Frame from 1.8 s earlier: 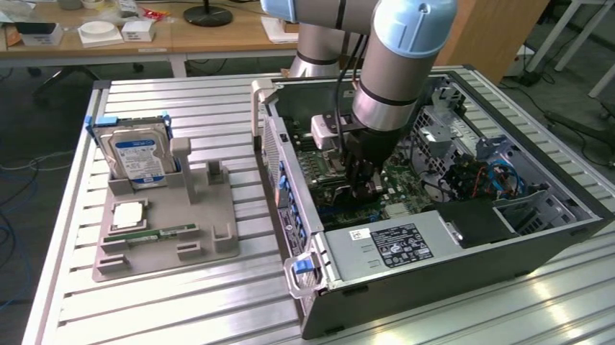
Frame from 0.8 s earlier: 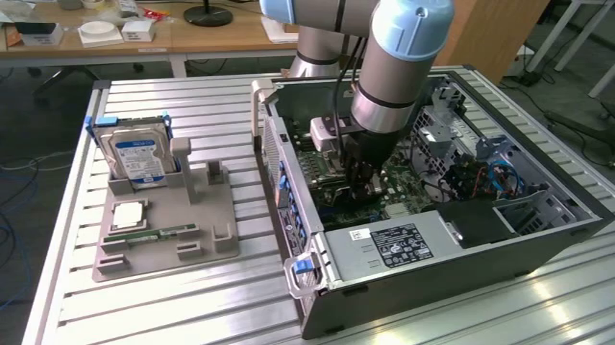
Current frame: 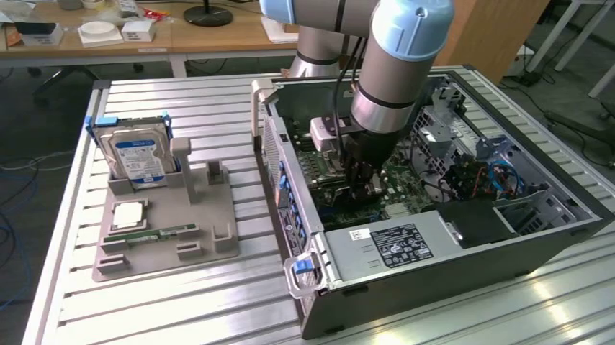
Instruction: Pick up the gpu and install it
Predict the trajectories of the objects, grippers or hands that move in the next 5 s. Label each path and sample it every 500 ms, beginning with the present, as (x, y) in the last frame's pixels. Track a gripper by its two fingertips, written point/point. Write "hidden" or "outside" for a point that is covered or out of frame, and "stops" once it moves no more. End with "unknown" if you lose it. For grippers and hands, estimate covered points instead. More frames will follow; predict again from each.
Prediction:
gripper: (347, 195)/(350, 202) (347, 195)/(350, 202) (347, 195)/(350, 202) (346, 195)/(350, 202) (346, 193)/(351, 204) (347, 189)/(352, 200) (349, 184)/(354, 194) (351, 178)/(356, 189) (351, 177)/(356, 188) (353, 181)/(354, 183) (349, 183)/(349, 183)

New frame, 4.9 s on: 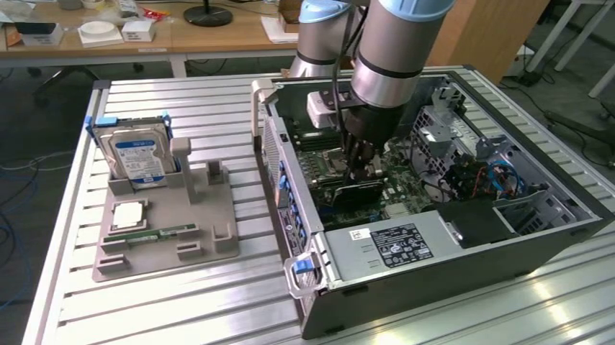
gripper: (349, 183)/(349, 183) (349, 183)/(349, 183) (349, 183)/(349, 183) (349, 183)/(349, 183) (348, 183)/(348, 184) (344, 184)/(344, 184) (332, 185)/(332, 185) (327, 186)/(327, 187) (322, 187)/(323, 188) (319, 188)/(319, 188) (318, 190)/(318, 191)

